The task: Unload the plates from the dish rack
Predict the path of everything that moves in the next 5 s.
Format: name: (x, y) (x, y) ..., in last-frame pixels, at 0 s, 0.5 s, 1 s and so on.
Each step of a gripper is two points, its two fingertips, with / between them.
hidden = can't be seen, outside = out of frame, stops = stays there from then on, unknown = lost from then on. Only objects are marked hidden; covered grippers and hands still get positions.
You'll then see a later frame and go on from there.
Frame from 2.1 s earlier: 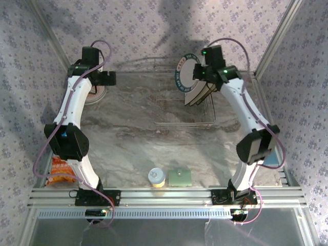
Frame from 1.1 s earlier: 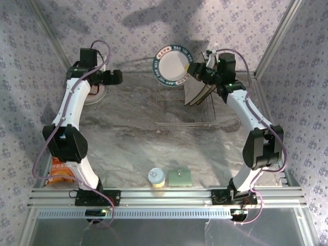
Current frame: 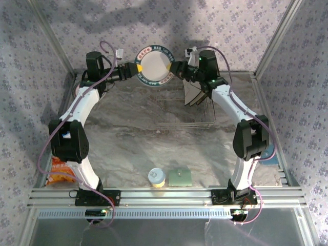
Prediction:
round white plate with green lettered rim: (155, 66) (148, 64) (142, 63) (132, 63) (112, 71) (91, 78) (87, 82) (87, 84) (88, 85) (88, 87) (89, 88)
robot's left gripper: (138, 71)/(142, 68) (140, 70)/(141, 70) (141, 70)/(141, 70) (120, 65)/(121, 65) (92, 77)/(92, 76) (83, 84)/(83, 83) (82, 89)/(82, 88) (81, 89)/(82, 89) (83, 91)/(83, 91) (83, 92)/(84, 89) (81, 93)/(85, 87)
robot's right gripper: (167, 67)/(168, 68) (161, 67)/(162, 67) (157, 63)/(167, 69) (178, 60)/(196, 63) (217, 66)/(238, 68) (227, 72)/(248, 75) (226, 73)/(247, 76) (227, 72)/(248, 75) (226, 72)/(246, 75) stops

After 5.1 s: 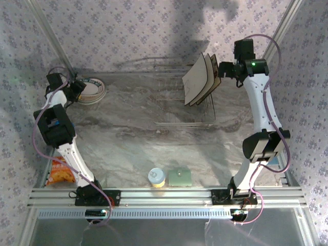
robot's left gripper: (81, 94)/(85, 87) (80, 99)/(86, 89) (77, 103)/(86, 94) (73, 92)/(89, 85) (92, 76)/(111, 75) (92, 78)/(112, 78) stops
robot's right gripper: (224, 72)/(245, 74) (223, 71)/(244, 74) (222, 71)/(243, 73) (218, 70)/(239, 72) (198, 72)/(218, 71) (192, 76)/(210, 74) (191, 78)/(208, 76) (192, 76)/(205, 75) (195, 76)/(200, 75) (196, 74)/(198, 74) (197, 74)/(198, 74)

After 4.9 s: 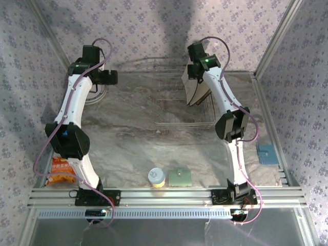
square white plate: (191, 79) (193, 79) (195, 79) (197, 76) (200, 69) (191, 71) (183, 74) (178, 72) (172, 72) (164, 73) (156, 69)
robot's left gripper: (93, 79)/(113, 79) (94, 79)/(113, 79) (94, 80)/(113, 80) (94, 80)/(113, 80) (93, 80)/(113, 79) (94, 80)/(114, 79) (97, 79)/(116, 79) (99, 80)/(118, 80) (111, 81)/(127, 79) (133, 72)/(139, 67) (137, 74)/(141, 68)
robot's right gripper: (197, 74)/(198, 74) (197, 74)/(198, 74) (198, 75)/(200, 75) (205, 69)/(206, 69) (211, 65)/(212, 65) (204, 70)/(205, 70) (199, 77)/(200, 77) (194, 75)/(194, 76) (192, 76)/(192, 77) (181, 77)/(181, 78) (174, 72)/(174, 73)

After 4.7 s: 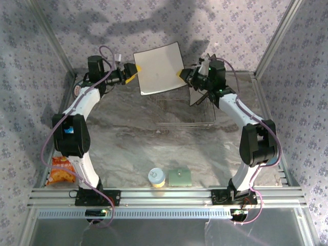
square white plate: (159, 69) (154, 68) (152, 66) (152, 67) (144, 70) (125, 77) (118, 92) (117, 99) (119, 100) (121, 99) (125, 97)
robot's left gripper: (135, 75)/(140, 69) (139, 72)/(141, 68) (139, 72)/(140, 71) (139, 73)/(140, 72) (133, 71)/(133, 71) (114, 83)/(115, 83) (110, 101)/(111, 100) (110, 109)/(110, 108) (114, 110)/(114, 109) (119, 108)/(120, 107) (121, 108)/(121, 107)
robot's right gripper: (178, 73)/(178, 74) (172, 73)/(172, 74) (170, 70)/(171, 71) (169, 69)/(171, 73) (174, 58)/(184, 66) (200, 55)/(218, 60) (206, 59)/(225, 64) (207, 61)/(226, 65) stops

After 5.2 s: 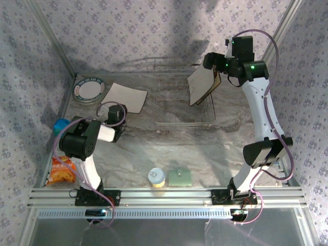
square white plate: (124, 97) (125, 97) (127, 96) (128, 95) (130, 94) stops
robot's left gripper: (121, 108)/(122, 106) (122, 107)/(123, 102) (124, 106)/(126, 100) (126, 107)/(129, 99) (128, 108)/(131, 100) (129, 109)/(134, 100) (126, 110)/(135, 99) (105, 82)/(124, 79) (96, 71)/(116, 72) (99, 74)/(119, 74) (100, 75)/(120, 76)
robot's right gripper: (208, 61)/(227, 66) (208, 63)/(227, 68) (210, 63)/(229, 68) (214, 64)/(232, 69) (215, 64)/(233, 69) (215, 64)/(234, 70) (215, 64)/(233, 70) (210, 65)/(229, 68) (200, 68)/(219, 68) (200, 73)/(216, 72) (203, 73)/(211, 73)

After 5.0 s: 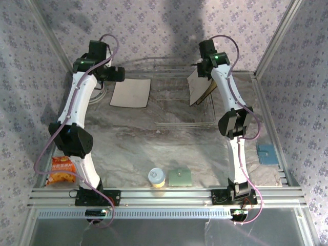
square white plate: (200, 80) (198, 80) (196, 79) (196, 80) (202, 74) (204, 70) (198, 68) (190, 66) (184, 65) (177, 64) (168, 63)
robot's left gripper: (100, 75)/(120, 76) (101, 77)/(120, 78) (101, 76)/(120, 77) (101, 76)/(120, 77) (100, 75)/(120, 76) (100, 75)/(120, 76) (101, 76)/(120, 77) (102, 77)/(121, 78) (107, 77)/(125, 77) (137, 73)/(145, 67) (148, 74)/(152, 67)
robot's right gripper: (203, 73)/(211, 73) (203, 72)/(204, 72) (202, 72)/(203, 72) (202, 72)/(203, 72) (210, 64)/(211, 64) (212, 60)/(213, 60) (208, 64)/(209, 64) (204, 69)/(205, 70) (203, 66)/(203, 67) (194, 64)/(194, 65) (183, 64)/(183, 65)

